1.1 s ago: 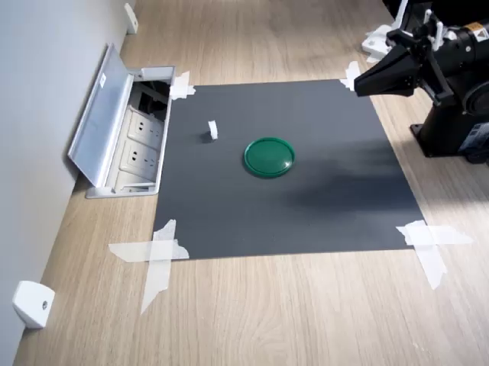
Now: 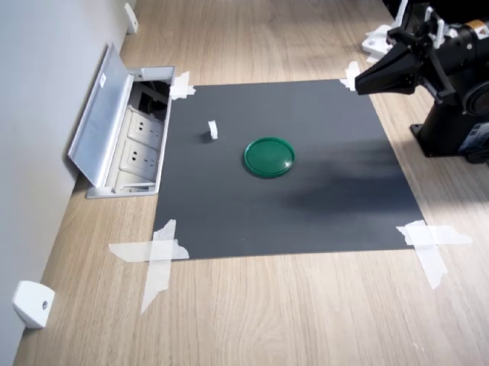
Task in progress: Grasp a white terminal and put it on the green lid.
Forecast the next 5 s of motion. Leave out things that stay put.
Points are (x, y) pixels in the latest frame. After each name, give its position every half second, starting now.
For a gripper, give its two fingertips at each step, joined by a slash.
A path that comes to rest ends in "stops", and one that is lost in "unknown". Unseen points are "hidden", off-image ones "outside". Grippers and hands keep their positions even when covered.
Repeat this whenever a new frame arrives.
white terminal: (213, 130) (213, 130) (213, 130) (213, 130) (213, 130) (213, 130) hidden hidden hidden hidden (247, 96)
gripper: (361, 87)/(361, 87) (339, 22)/(339, 22) (326, 49)/(326, 49) (289, 71)/(265, 52) (237, 69)/(218, 44) (214, 91)/(203, 66) (222, 123)/(210, 99) (220, 139)/(209, 116) (218, 142)/(211, 127) (212, 127)/(205, 115) (262, 102)/(248, 93)

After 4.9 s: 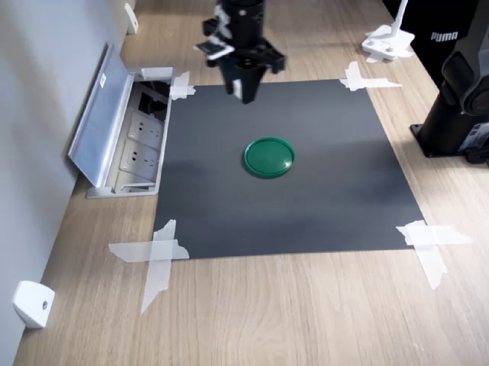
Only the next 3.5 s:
white terminal: (238, 89) (280, 124) (274, 140) (271, 143) stops
gripper: (250, 100)/(236, 91) (288, 133)/(274, 125) (282, 147)/(268, 139) (282, 152)/(256, 135) (276, 67)/(263, 47) outside (346, 26)/(346, 26) (350, 61)/(350, 61)

